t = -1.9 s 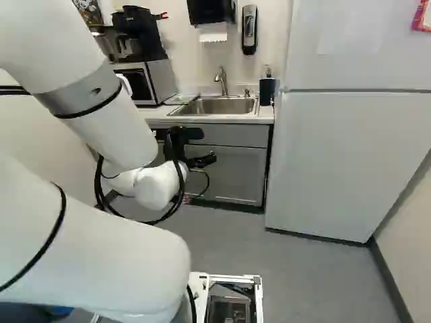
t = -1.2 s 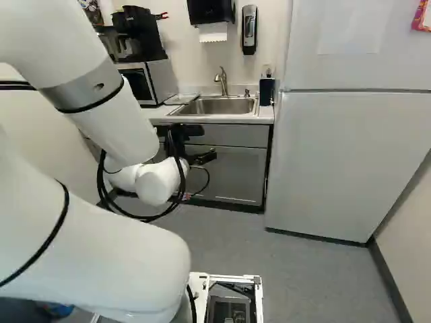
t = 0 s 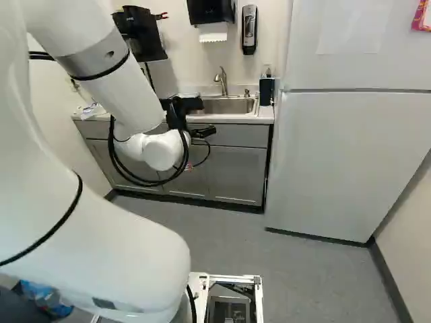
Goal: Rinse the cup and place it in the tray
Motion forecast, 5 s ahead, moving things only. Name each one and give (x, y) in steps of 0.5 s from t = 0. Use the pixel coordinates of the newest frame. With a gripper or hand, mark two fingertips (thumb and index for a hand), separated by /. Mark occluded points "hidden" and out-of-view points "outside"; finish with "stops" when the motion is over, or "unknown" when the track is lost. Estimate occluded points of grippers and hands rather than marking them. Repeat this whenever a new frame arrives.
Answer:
black robot gripper: (173, 127)/(214, 129) (173, 121)/(214, 123) (173, 120)/(214, 121) (173, 119)/(215, 120) (172, 111)/(215, 112) (172, 102)/(214, 104) (171, 95)/(214, 96) (171, 87)/(214, 88) (171, 81)/(213, 82) (170, 76)/(213, 77) (170, 69)/(213, 70)

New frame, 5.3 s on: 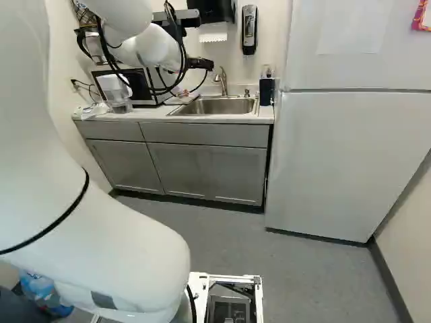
metal faucet handle: (222, 71) (222, 71) (221, 71) (221, 71) (221, 72) (221, 72) (206, 73) (191, 74) (186, 76) (185, 77) (183, 78)

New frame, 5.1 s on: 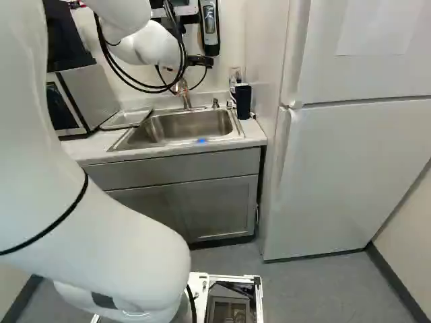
black robot gripper: (169, 63)/(212, 63) (169, 63)/(212, 63) (169, 63)/(212, 63) (169, 62)/(211, 62) (170, 62)/(210, 62) (170, 63)/(208, 64) (169, 67)/(206, 68) (169, 71)/(205, 72) (171, 73)/(206, 74) stops
hand on the left: outside outside outside outside outside outside outside (394, 152)/(334, 179) (393, 144)/(332, 173) (393, 143)/(332, 171) (387, 142)/(329, 170)
hand on the right: outside outside outside outside outside outside outside (403, 137)/(355, 137) (396, 132)/(352, 135) (393, 130)/(351, 134) (389, 129)/(348, 133)

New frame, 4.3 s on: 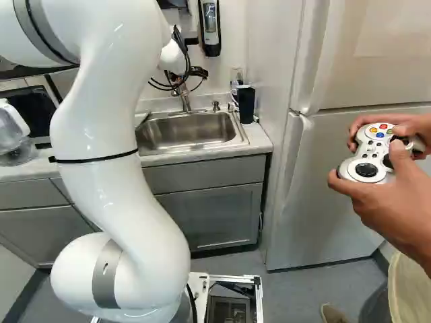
black robot gripper: (173, 73)/(207, 75) (173, 71)/(207, 72) (173, 69)/(207, 70) (174, 68)/(207, 68) (175, 67)/(207, 68) (172, 67)/(206, 68) (166, 68)/(202, 70) (157, 73)/(195, 74) (154, 79)/(194, 82) (155, 84)/(196, 87) (161, 86)/(203, 90)
hand on the left: (395, 143)/(333, 172) (390, 142)/(330, 170) (384, 142)/(327, 169) (385, 144)/(326, 169) (390, 147)/(326, 168) (393, 151)/(327, 169) (394, 154)/(327, 171) (395, 155)/(325, 174) (391, 153)/(322, 174) (390, 149)/(321, 173) (389, 146)/(320, 173)
hand on the right: (395, 131)/(352, 134) (390, 129)/(349, 133) (386, 128)/(346, 133) (385, 126)/(345, 133) (386, 124)/(345, 133) (388, 127)/(345, 134) (390, 131)/(344, 135) (391, 134)/(342, 136) (388, 133)/(341, 136) (386, 132)/(341, 136) (383, 133)/(343, 136)

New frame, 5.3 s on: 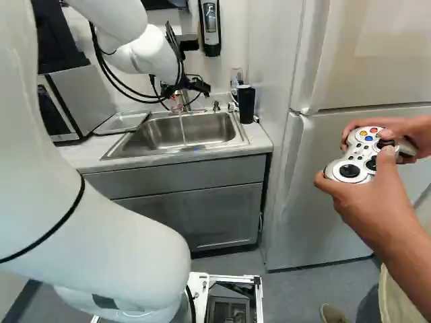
black robot gripper: (166, 87)/(209, 90) (177, 87)/(220, 92) (189, 89)/(231, 95) (201, 91)/(241, 98) (209, 95)/(246, 106) (214, 97)/(249, 109) (218, 94)/(251, 106) (218, 92)/(251, 108) (219, 96)/(253, 103) (219, 96)/(253, 102) (222, 98)/(254, 103)
hand on the left: (388, 148)/(319, 174) (384, 149)/(319, 172) (375, 150)/(318, 176) (366, 152)/(318, 179) (355, 159)/(318, 182) (352, 164)/(320, 181) (359, 172)/(322, 186) (343, 188)/(325, 186) (348, 190)/(328, 188) (369, 184)/(334, 197) (378, 182)/(336, 201)
hand on the right: (380, 135)/(345, 136) (378, 133)/(346, 135) (375, 134)/(346, 135) (371, 136)/(347, 135) (370, 139)/(347, 137) (371, 143)/(348, 139) (373, 148)/(350, 142) (376, 147)/(353, 143) (380, 152)/(356, 144) (381, 155)/(359, 147) (381, 157)/(361, 149)

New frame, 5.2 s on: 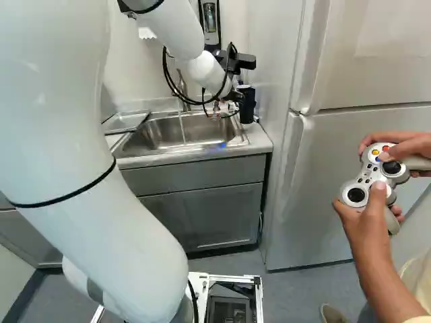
hand on the left: (378, 183)/(337, 201) (368, 186)/(335, 202) (365, 185)/(332, 197) (362, 188)/(331, 197) (366, 192)/(331, 199) (365, 194)/(331, 199) (366, 194)/(332, 200) (368, 193)/(333, 201) (363, 192)/(333, 200) (357, 194)/(333, 199) (354, 196)/(333, 199)

